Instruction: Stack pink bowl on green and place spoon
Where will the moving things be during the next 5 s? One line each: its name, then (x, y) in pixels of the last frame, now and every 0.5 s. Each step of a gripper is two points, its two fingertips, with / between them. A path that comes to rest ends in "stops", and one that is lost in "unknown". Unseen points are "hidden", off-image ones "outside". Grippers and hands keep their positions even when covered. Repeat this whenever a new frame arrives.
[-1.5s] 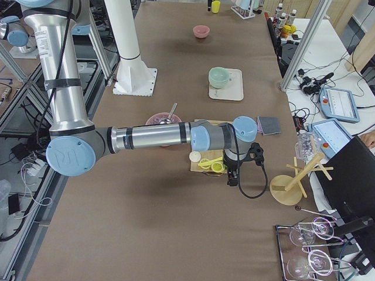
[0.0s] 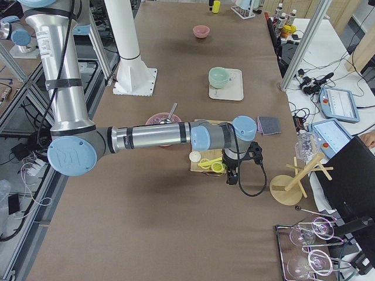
small pink bowl: (201, 32) (201, 32) (201, 32) (201, 32) (201, 32) (200, 32) (201, 33) (202, 34) (203, 35) (212, 40) (215, 53)
robot's left gripper: (211, 5)/(210, 10) (211, 6)/(209, 10) (211, 8)/(209, 12) (207, 17)/(205, 22) (203, 25)/(201, 29) (203, 26)/(201, 30) (202, 25)/(200, 29) (200, 27)/(200, 29) (203, 30)/(203, 30) (211, 33)/(211, 33) (213, 55)/(213, 55)
robot's right gripper: (224, 164)/(229, 182) (224, 162)/(229, 180) (224, 161)/(228, 179) (224, 157)/(228, 175) (224, 155)/(228, 173) (224, 155)/(228, 172) (224, 155)/(228, 172) (224, 155)/(228, 172) (224, 154)/(228, 171) (224, 138)/(226, 154) (218, 133)/(218, 147)

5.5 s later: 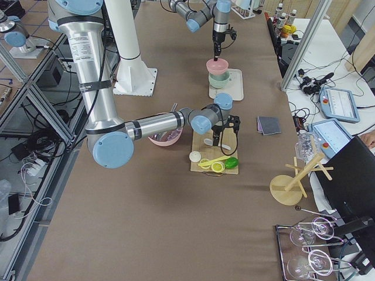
white spoon: (216, 144) (216, 144) (218, 139) (223, 131) (221, 105) (217, 74) stops
robot's left gripper: (215, 60)/(215, 60) (217, 62)/(217, 62) (221, 61)/(221, 63) (222, 46)/(223, 50) (216, 28)/(216, 32) (213, 17)/(212, 20) (213, 17)/(212, 19) (214, 17)/(212, 20) (213, 15)/(212, 19) (212, 7)/(209, 12) (210, 3)/(207, 8)
robot's right gripper: (215, 132)/(214, 145) (215, 136)/(214, 148) (214, 143)/(213, 148) (219, 135)/(219, 140) (227, 103)/(225, 107) (219, 73)/(217, 76) (218, 68)/(216, 71) (220, 69)/(216, 76) (226, 80)/(221, 93) (223, 129)/(223, 144) (216, 162)/(220, 179)

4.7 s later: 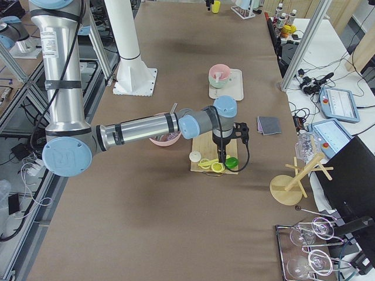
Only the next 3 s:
robot's right gripper: (220, 143)/(221, 160) (216, 163)/(220, 181) (216, 162)/(220, 180) (216, 161)/(220, 179) (215, 159)/(219, 177) (216, 160)/(221, 178) (218, 159)/(223, 177)

